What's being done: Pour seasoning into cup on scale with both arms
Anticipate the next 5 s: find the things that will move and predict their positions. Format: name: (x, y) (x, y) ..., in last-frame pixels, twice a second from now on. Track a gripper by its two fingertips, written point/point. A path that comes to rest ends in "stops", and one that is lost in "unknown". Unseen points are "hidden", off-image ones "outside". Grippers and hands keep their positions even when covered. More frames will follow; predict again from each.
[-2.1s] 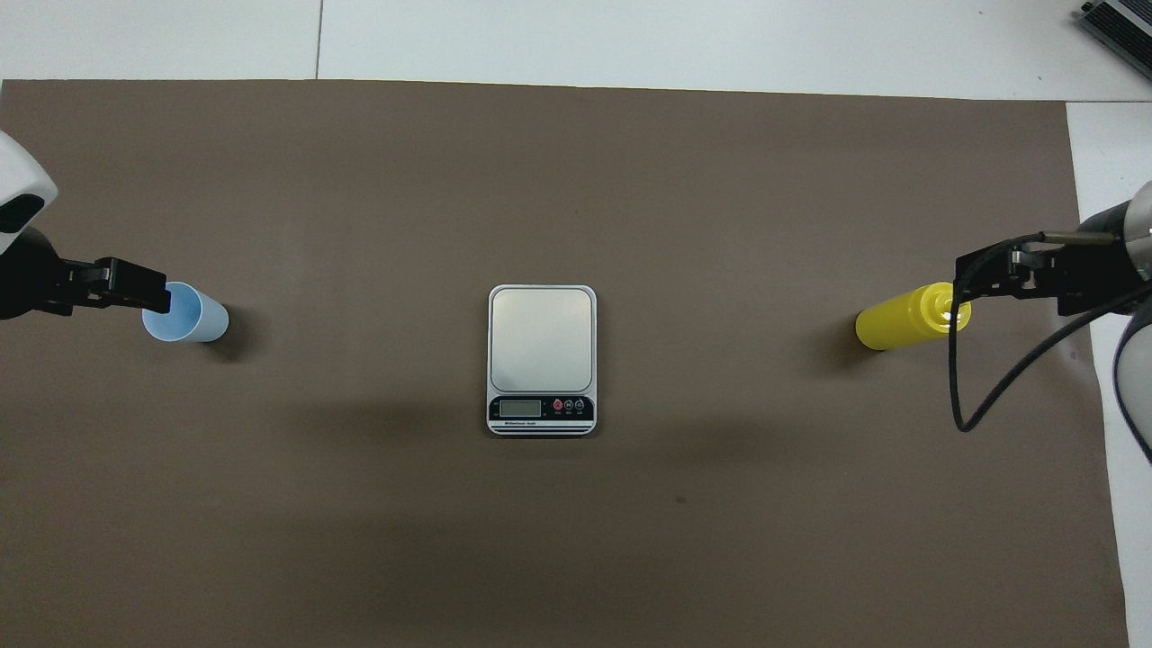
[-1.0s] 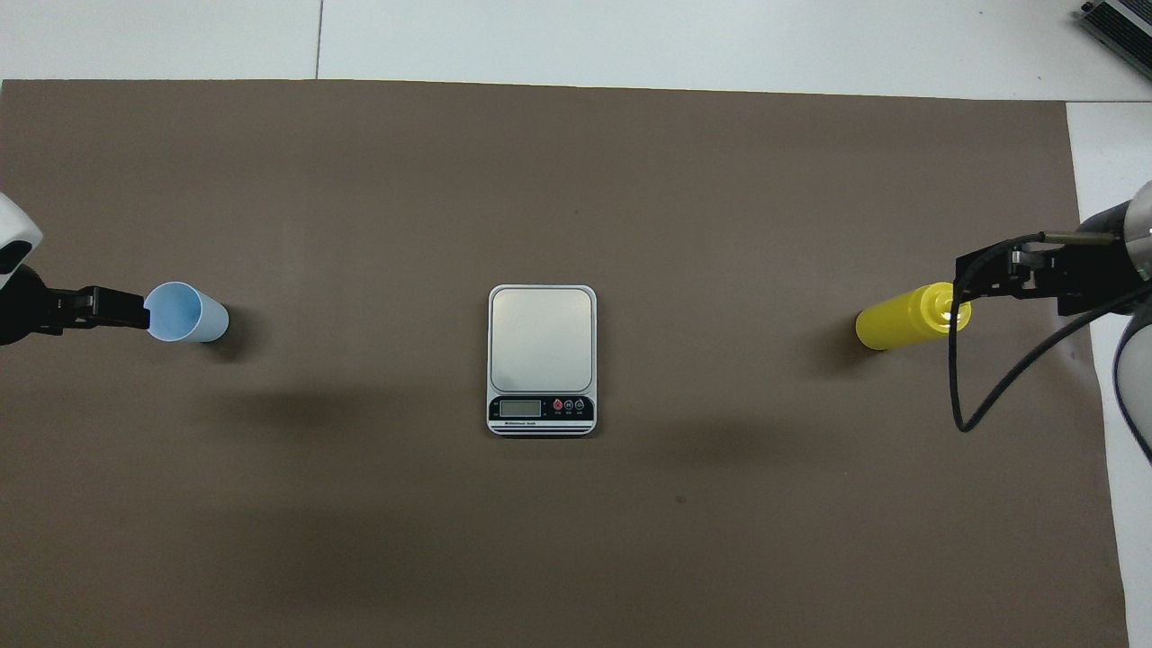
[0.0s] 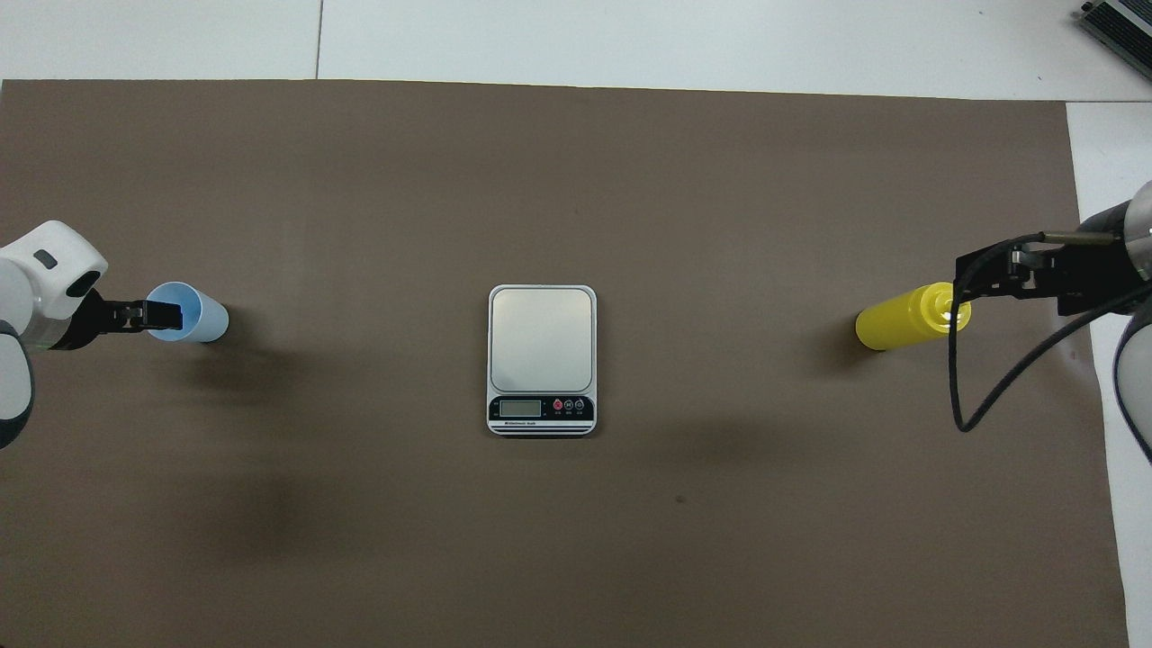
blue plastic cup: (185, 313) (185, 313) (185, 313) (186, 314) (187, 319) (206, 305) (253, 285) (313, 280) (386, 282) (451, 286) (488, 287)
robot's left gripper: (172, 318)/(100, 323) (175, 317)/(106, 321) (181, 319)/(114, 323) (174, 320)/(135, 323) (163, 320)/(157, 320) (169, 316)/(166, 316) (228, 288)/(225, 289) (286, 295)/(283, 296) (363, 295)/(360, 297) (434, 305)/(431, 307) (474, 305)/(471, 307)
robot's right gripper: (1061, 302)/(962, 290) (1064, 302)/(965, 290) (1066, 302)/(967, 290) (1067, 303)/(968, 290) (1070, 303)/(971, 290) (1070, 303)/(971, 290) (1070, 303)/(971, 290) (1070, 303)/(971, 290) (1076, 304)/(977, 292) (1111, 312)/(1018, 317) (1115, 310)/(1044, 334)

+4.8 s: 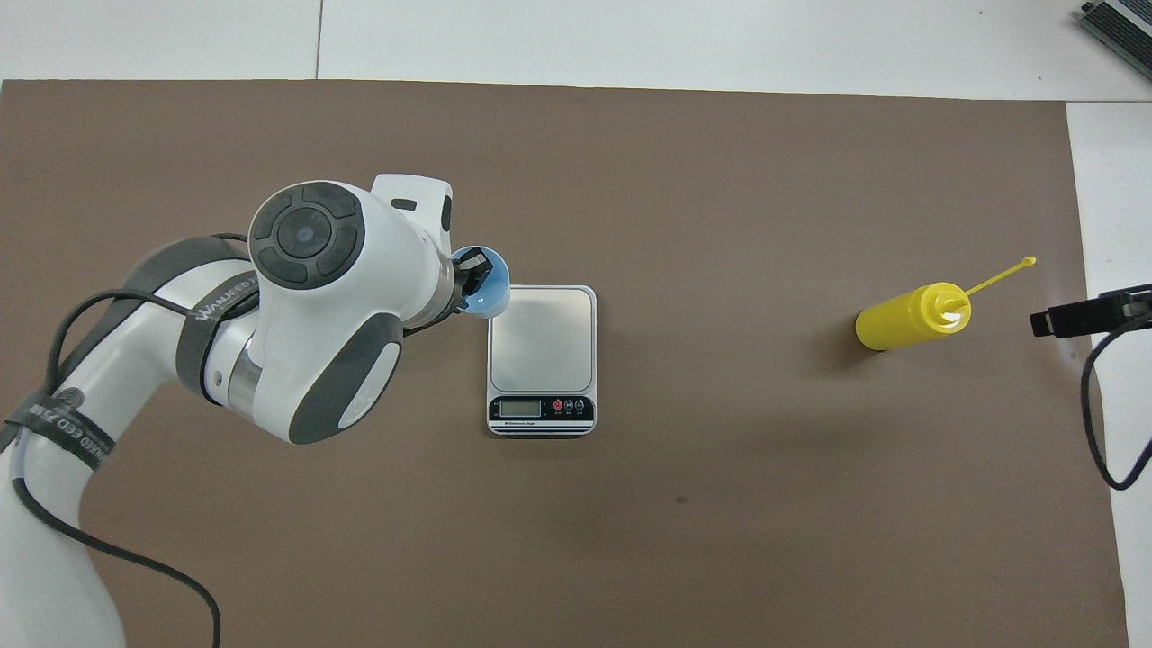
blue plastic cup: (477, 283) (500, 292) (513, 302) stops
robot's left gripper: (458, 299)/(455, 301) (481, 309)/(478, 311) (493, 318)/(490, 320) (497, 320)/(494, 322) (504, 314)/(490, 324) (498, 294)/(468, 316) (474, 270)/(438, 296) (388, 259)/(340, 283) (218, 237)/(162, 257) (122, 263)/(56, 271) (148, 287)/(79, 295)
robot's right gripper: (1122, 308)/(1040, 323) (1101, 312)/(1042, 342) (1076, 311)/(1037, 355) (1043, 308)/(1015, 356) (1018, 302)/(990, 354) (978, 298)/(951, 349) (936, 295)/(912, 345) (912, 292)/(889, 342) (908, 287)/(884, 338) (907, 281)/(881, 332) (904, 280)/(877, 331)

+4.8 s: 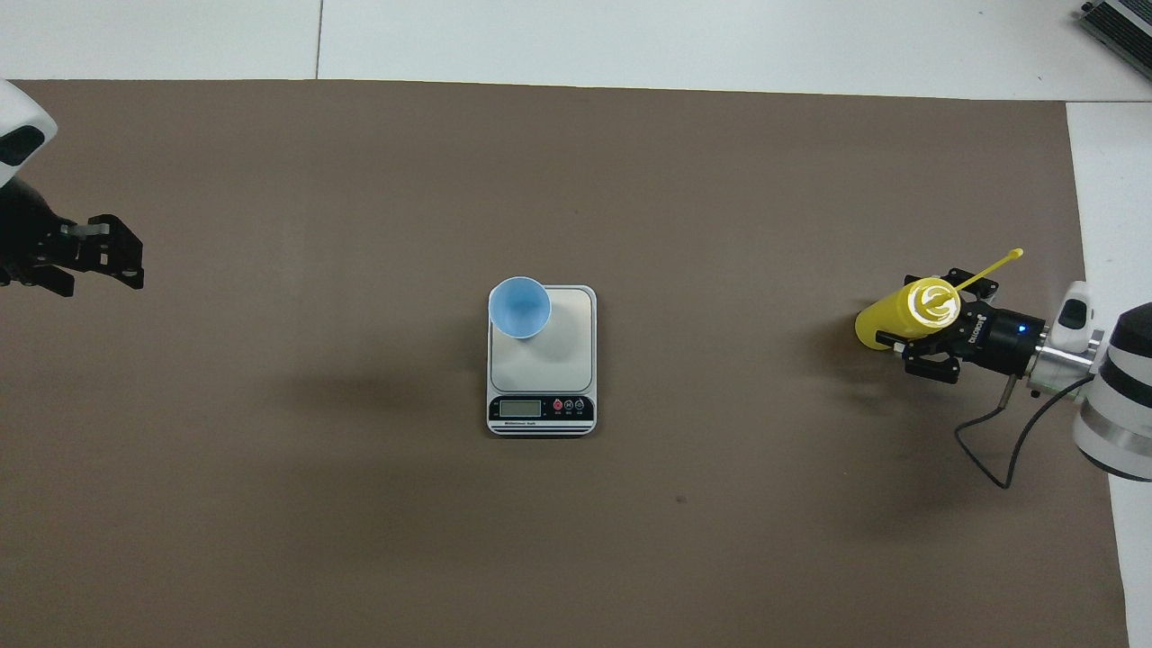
yellow squeeze bottle: (907, 313) (909, 302) (911, 291) (894, 250) (838, 225) (746, 227) (673, 243) (645, 254) (638, 253) (631, 252) (619, 249)
robot's left gripper: (132, 277)/(65, 285) (153, 294)/(75, 302) (141, 312)/(45, 323) (138, 323)/(41, 334) (122, 307)/(21, 318) stops
robot's right gripper: (903, 280)/(876, 331) (893, 287)/(876, 319) (890, 274)/(875, 301) (873, 240)/(858, 269) (825, 222)/(811, 254) (751, 224)/(737, 258) (700, 230)/(689, 265) (658, 234)/(651, 270) (644, 230)/(643, 265) (640, 226)/(645, 260) (618, 219)/(629, 251)

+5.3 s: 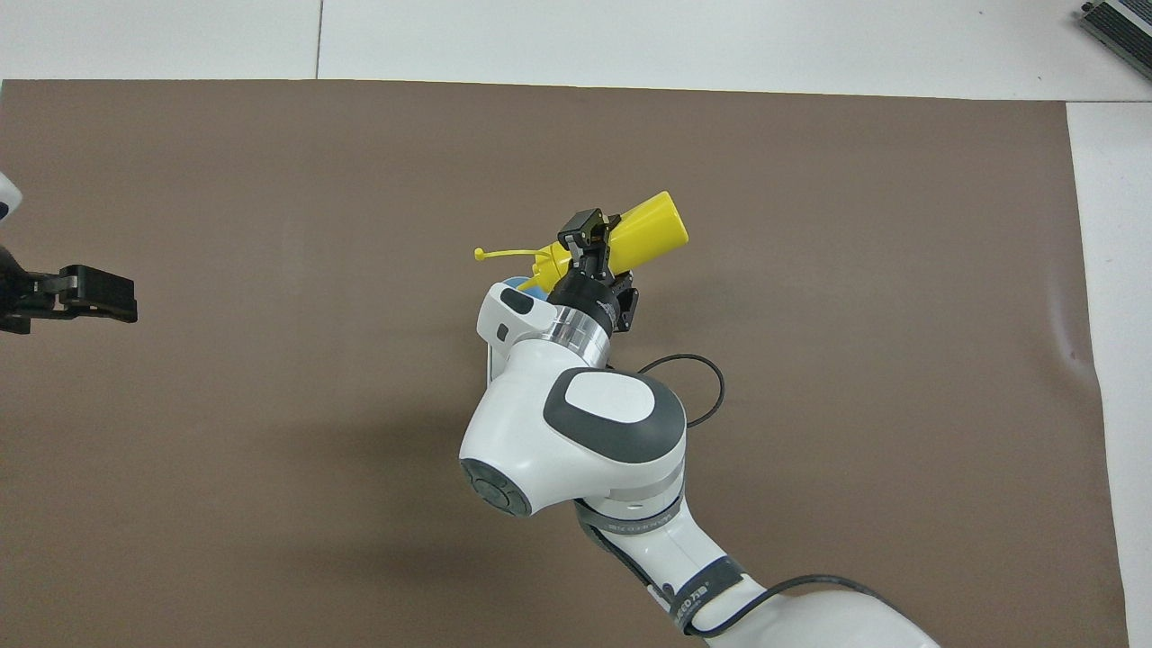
yellow squeeze bottle: (612, 245) (617, 270) (623, 267) (636, 270) (639, 265) (663, 244) (749, 234) (832, 256) (895, 279) (914, 297) (926, 304)
robot's right gripper: (613, 212)/(626, 243) (618, 237)/(633, 265) (625, 231)/(638, 259) (647, 239)/(646, 271) (656, 244)/(642, 276) (688, 233)/(669, 266) (759, 208)/(743, 242) (816, 232)/(801, 263) (875, 263)/(860, 293) (896, 284)/(883, 312) (932, 272)/(905, 328)

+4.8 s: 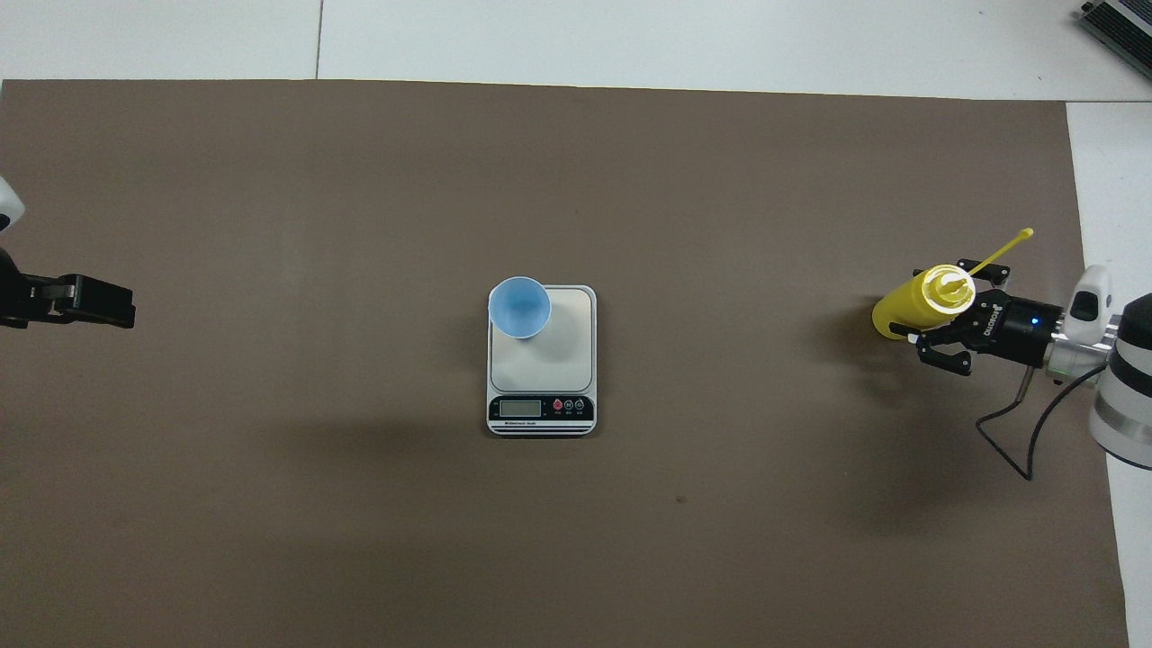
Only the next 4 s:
robot's right gripper: (911, 275)/(890, 321) (952, 286)/(926, 343) (1004, 303)/(979, 360) (1052, 293)/(1022, 350) (1078, 283)/(1036, 337) (1037, 295)/(970, 328) (1048, 283)/(955, 289) (1069, 271)/(967, 269) (1067, 278)/(967, 275)

